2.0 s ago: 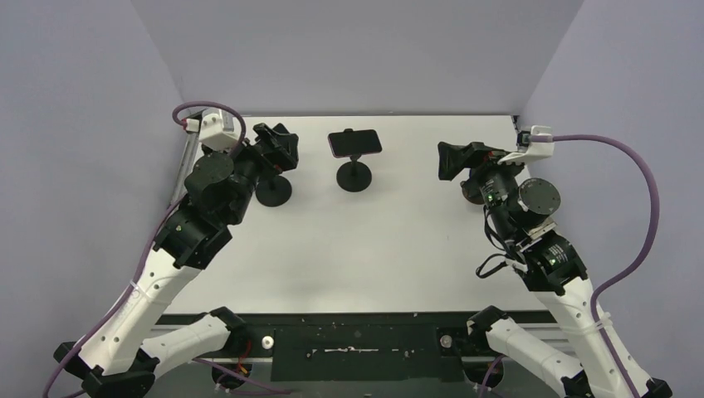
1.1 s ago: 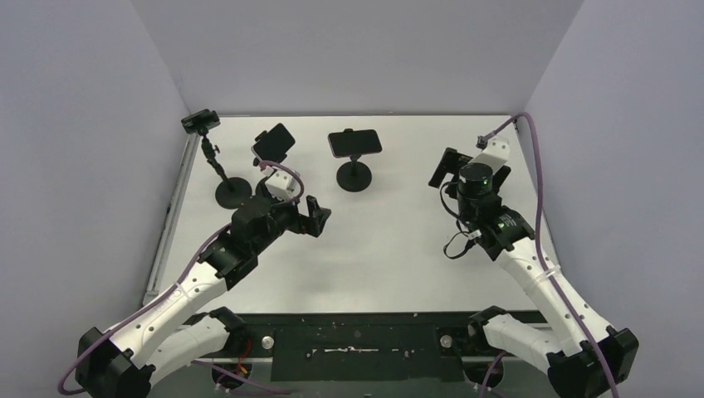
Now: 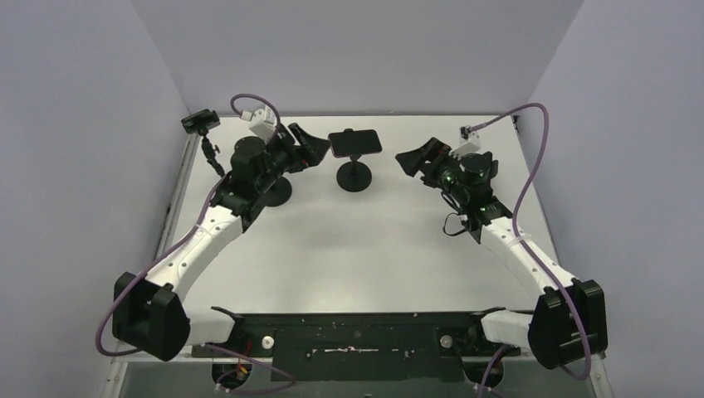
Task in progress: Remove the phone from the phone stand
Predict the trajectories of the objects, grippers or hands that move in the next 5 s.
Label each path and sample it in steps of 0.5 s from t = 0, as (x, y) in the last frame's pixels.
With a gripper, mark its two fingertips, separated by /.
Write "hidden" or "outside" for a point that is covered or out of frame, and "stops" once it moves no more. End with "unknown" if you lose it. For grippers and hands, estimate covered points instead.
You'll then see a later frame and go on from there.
black phone: (354, 143) (354, 143) (354, 143) (356, 143) (361, 146) (365, 153) (379, 175) (385, 221) (388, 233) stops
black round-base phone stand: (353, 164) (353, 164) (353, 164) (354, 164) (355, 165) (356, 171) (374, 190) (378, 234) (382, 244) stops
robot's left gripper: (308, 146)/(329, 141) (327, 144)/(342, 136) (336, 150)/(346, 143) (344, 147)/(347, 145) (349, 146)/(350, 146) (352, 151)/(353, 150) (361, 171)/(361, 171) (368, 214)/(368, 214) (373, 225)/(373, 225) stops
robot's right gripper: (397, 156)/(417, 164) (386, 171)/(409, 173) (391, 172)/(416, 174) (395, 174)/(421, 176) (398, 177)/(424, 178) (406, 166)/(437, 163) (408, 171)/(440, 163) (399, 190)/(425, 171) (391, 198)/(416, 180) stops

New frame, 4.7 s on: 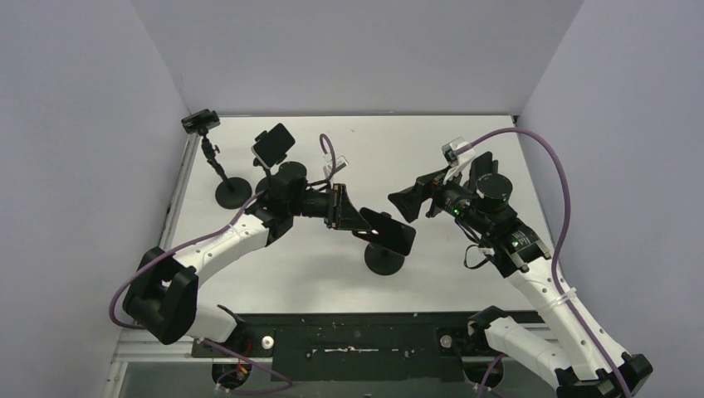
robot's left gripper: (370, 227)/(371, 227) (363, 220)/(368, 222) (336, 191)/(349, 196) (315, 191)/(334, 191) (339, 210)/(357, 216) (354, 225)/(362, 229) (365, 225)/(366, 225) (361, 217)/(362, 217) (366, 213)/(367, 213) stops
robot's right gripper: (390, 194)/(416, 178) (392, 191)/(418, 177) (414, 168)/(445, 173) (412, 168)/(445, 170) (390, 175)/(420, 164) (384, 200)/(409, 185) (381, 211)/(405, 196) (381, 230)/(404, 211) (372, 242)/(395, 216) stops

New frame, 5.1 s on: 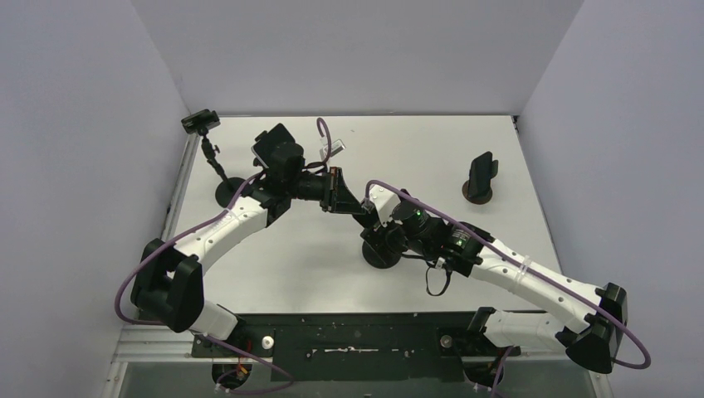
black phone: (381, 224) (382, 222) (383, 219) (384, 217) (385, 217) (389, 217) (392, 221) stops
black round-base phone stand: (382, 241) (382, 239) (382, 237) (383, 236) (384, 236) (387, 236) (393, 242) stops
robot's left gripper: (366, 211)/(366, 211) (358, 202)/(363, 204) (334, 219)/(343, 223) (360, 234)/(360, 234) (379, 241)/(379, 241) (384, 237)/(384, 237) (386, 231)/(386, 231) (380, 235)/(380, 235) (368, 248)/(382, 255) (386, 234)/(397, 248) (393, 237)/(402, 250)
robot's right gripper: (375, 242)/(396, 218) (377, 238)/(396, 219) (379, 234)/(400, 218) (375, 231)/(397, 218) (375, 231)/(398, 218) (379, 232)/(403, 220) (382, 235)/(407, 224) (387, 237)/(412, 226) stops

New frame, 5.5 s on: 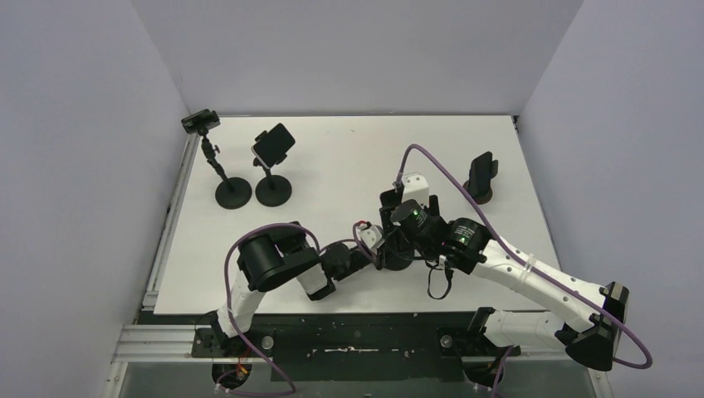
robot's left gripper: (402, 239)/(404, 242) (402, 237)/(404, 240) (400, 236)/(402, 239) (399, 237)/(401, 240) (398, 238)/(401, 241) (397, 240)/(400, 243) (382, 239)/(390, 246) (362, 234)/(383, 251) (350, 229)/(375, 246) (335, 221)/(363, 236) (310, 217)/(341, 224)
robot's right gripper: (389, 233)/(415, 226) (391, 232)/(417, 227) (390, 231)/(417, 228) (389, 234)/(416, 230) (389, 240)/(415, 233) (390, 243)/(416, 237) (385, 243)/(411, 237) (384, 244)/(410, 237) (377, 240)/(408, 232) (375, 236)/(409, 227) (388, 202)/(425, 195)

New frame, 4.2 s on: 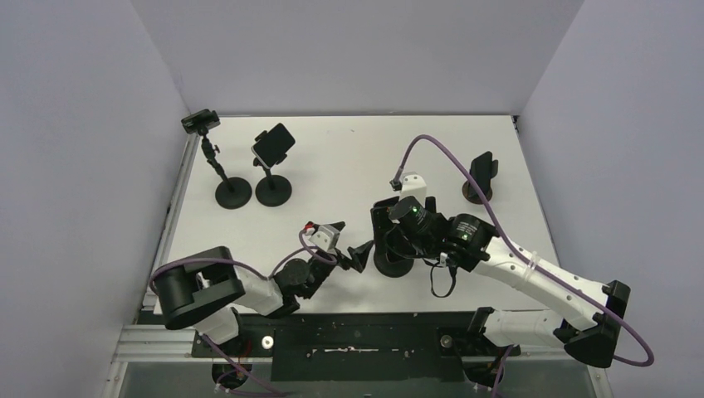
robot's left gripper: (346, 223)/(373, 239) (326, 220)/(355, 234) (309, 213)/(341, 218) (306, 212)/(338, 209) (329, 201)/(356, 199) (348, 211)/(368, 212) (351, 210)/(368, 213) (364, 222)/(379, 227) (371, 226)/(381, 231) (361, 226)/(371, 230) (360, 225)/(370, 229)
robot's right gripper: (376, 239)/(409, 231) (376, 228)/(411, 219) (384, 189)/(421, 181) (405, 143)/(440, 144) (419, 180)/(451, 176) (422, 196)/(452, 197) (420, 195)/(451, 195) (414, 201)/(444, 193) (397, 208)/(426, 201) (382, 238)/(416, 224) (382, 244)/(416, 231)

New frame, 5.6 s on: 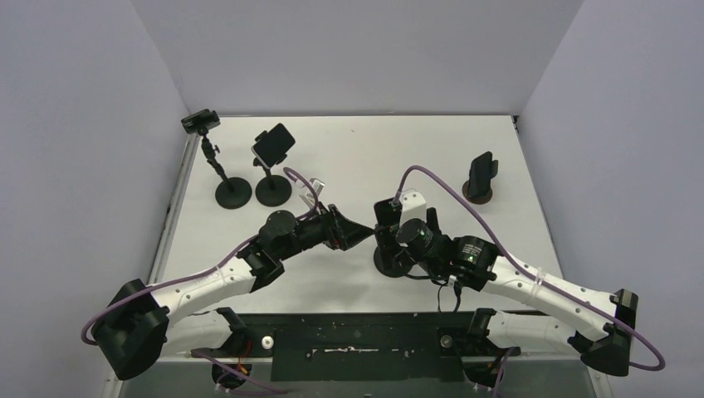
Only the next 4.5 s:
robot's left gripper: (362, 226)/(373, 229) (370, 223)/(380, 226) (371, 221)/(380, 224) (374, 222)/(382, 224) (378, 222)/(385, 224) (383, 224)/(387, 226) (386, 225)/(388, 226) (385, 231)/(387, 232) stops

